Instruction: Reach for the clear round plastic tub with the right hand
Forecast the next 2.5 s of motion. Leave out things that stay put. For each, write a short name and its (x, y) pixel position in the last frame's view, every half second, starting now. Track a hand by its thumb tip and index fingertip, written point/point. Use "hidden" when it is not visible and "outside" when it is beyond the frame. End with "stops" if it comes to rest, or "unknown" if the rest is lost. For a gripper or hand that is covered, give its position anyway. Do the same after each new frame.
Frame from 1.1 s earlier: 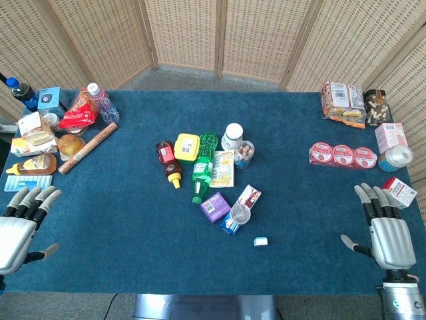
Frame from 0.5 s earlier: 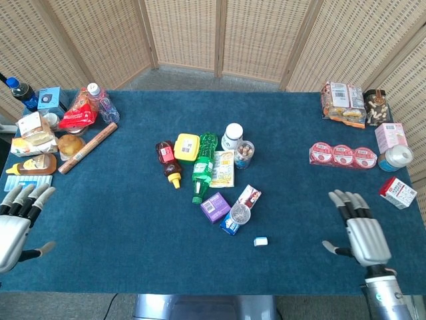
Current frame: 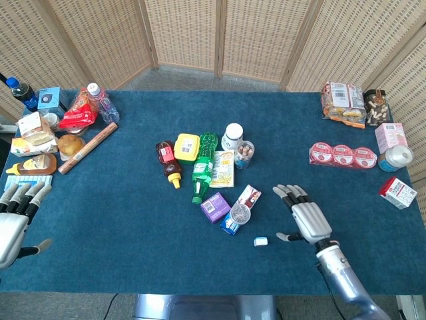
right robot hand: (277, 234)/(274, 188) (256, 233)/(250, 186) (244, 234)/(239, 188) (238, 233)/(233, 187) (238, 232)/(236, 205) (238, 230)/(236, 205)

